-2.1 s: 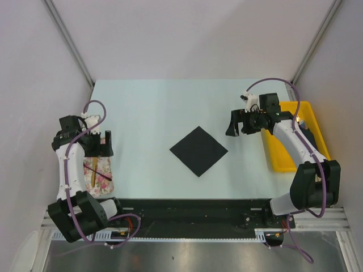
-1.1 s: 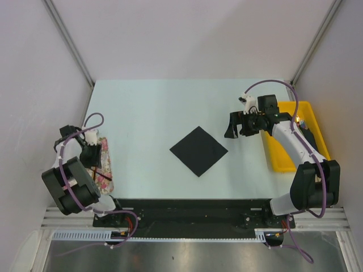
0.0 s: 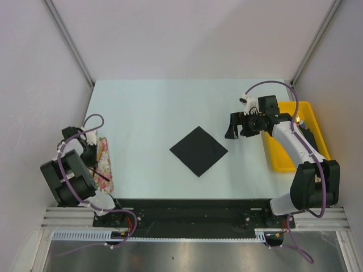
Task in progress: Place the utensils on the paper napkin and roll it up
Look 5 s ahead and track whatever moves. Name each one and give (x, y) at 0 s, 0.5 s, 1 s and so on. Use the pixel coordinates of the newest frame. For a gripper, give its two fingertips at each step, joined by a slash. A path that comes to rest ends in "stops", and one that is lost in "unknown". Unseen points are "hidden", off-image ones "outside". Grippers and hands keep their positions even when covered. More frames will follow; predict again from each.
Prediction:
gold knife: (96, 163) (97, 163) (96, 164) (96, 162) (95, 161) (95, 161) (99, 152) (115, 134) (158, 128) (188, 135) (197, 141)
purple fork: (93, 171) (94, 170) (89, 171) hidden hidden hidden hidden hidden (82, 177) stops
left gripper: (97, 167)/(94, 167) (99, 166)/(95, 166) (97, 160)/(94, 161) (98, 160)/(94, 161) (97, 162)/(94, 163) (97, 162)/(94, 162) (101, 153)/(98, 154) (117, 136)/(114, 137) (160, 128)/(157, 129) (190, 136)/(186, 136) (198, 143)/(195, 143)

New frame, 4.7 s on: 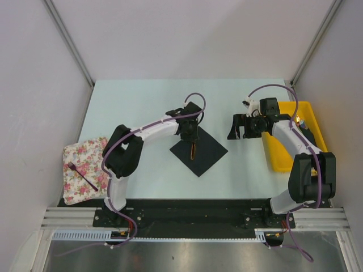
gold knife: (194, 140) (198, 142) (201, 142) stops
purple fork: (82, 177) (82, 177) (82, 177) (82, 177) (82, 177) (82, 177) hidden hidden (82, 177) hidden (90, 152)
left gripper: (196, 141)/(192, 141) (200, 143)/(196, 143) (203, 144)/(199, 144) (204, 144)/(200, 144) (205, 139)/(197, 139) (159, 130)/(150, 132) (102, 147)/(93, 151) (85, 166)/(78, 171) (83, 170)/(77, 175) (82, 170)/(79, 172) (88, 149)/(85, 152)
right gripper: (227, 139)/(239, 139) (228, 139)/(240, 140) (228, 139)/(240, 140) (227, 139)/(240, 140) (227, 139)/(240, 140) (228, 138)/(240, 139) (228, 137)/(240, 139) (229, 135)/(241, 138) (229, 134)/(241, 138) (230, 131)/(242, 135) (235, 120)/(248, 123)

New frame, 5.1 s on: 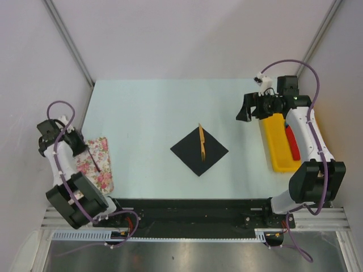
purple fork: (90, 152) (136, 100) (164, 108) (164, 108) (164, 108) (164, 108) (171, 105) (186, 118) (197, 133) (197, 138) (198, 141)
left gripper: (88, 147)/(86, 149) (137, 100)/(136, 102) (166, 107)/(164, 109) (165, 107)/(164, 109) (165, 107)/(164, 109) (165, 107)/(164, 109) (159, 104)/(156, 107) (151, 107)/(145, 115) (146, 112)/(138, 123) stops
right gripper: (236, 119)/(248, 122) (222, 99)/(240, 105) (183, 100)/(182, 107) (169, 107)/(167, 113) (165, 110)/(164, 116) (164, 112)/(163, 115) (171, 108)/(171, 111) (186, 120)/(187, 121) (196, 134)/(199, 134) (196, 138)/(199, 138) (196, 142)/(200, 142)

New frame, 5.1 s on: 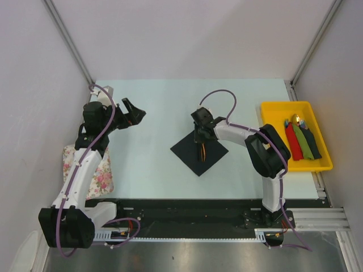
left gripper: (146, 112)/(138, 123) (146, 113)/(138, 124) (150, 118)/(142, 128) (172, 144)/(163, 149) (196, 172)/(195, 179) (200, 173)/(198, 175) (200, 165)/(198, 167) (201, 157)/(199, 159) (202, 152)/(200, 154) (202, 149)/(200, 151) (202, 149)/(201, 151)
right gripper: (196, 143)/(200, 143) (196, 143)/(201, 143) (196, 138)/(206, 139) (209, 128)/(220, 131) (212, 140)/(222, 142) (213, 140)/(223, 142) (213, 141)/(223, 143) (213, 142)/(223, 144) (215, 147)/(222, 152) (216, 150)/(221, 156) (214, 152)/(219, 158)

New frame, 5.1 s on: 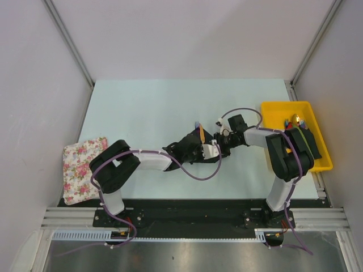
left gripper: (202, 148)/(201, 151) (195, 148)/(190, 153) (195, 154)/(187, 157) stops
right gripper: (213, 152)/(218, 158) (209, 158)/(215, 159) (207, 160)/(214, 159) (207, 160)/(214, 159) (205, 157)/(213, 154) (205, 158)/(213, 154) (205, 156)/(213, 153) (211, 149)/(220, 147) (216, 149)/(225, 150) (212, 149)/(222, 152) (208, 145)/(216, 150)

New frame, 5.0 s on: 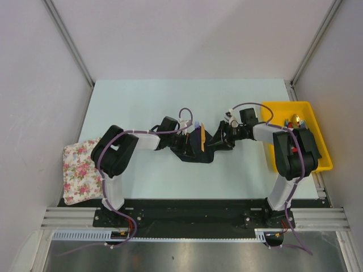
left gripper: (195, 156)/(189, 156) (195, 156)/(189, 156) (195, 156)/(189, 156) (195, 156)/(189, 156) (195, 156)/(189, 156) (195, 156)/(189, 156) (195, 156)/(189, 156) (194, 156)/(188, 156) (190, 154)/(183, 154) (189, 143)/(180, 144) (192, 135)/(184, 138)
right gripper: (208, 145)/(216, 150) (204, 150)/(217, 155) (205, 144)/(217, 154) (206, 139)/(216, 150) (206, 142)/(216, 151) (204, 145)/(212, 151) (200, 149)/(208, 152) (197, 152)/(204, 153) (197, 151)/(204, 153) (191, 150)/(202, 153) (190, 149)/(202, 153)

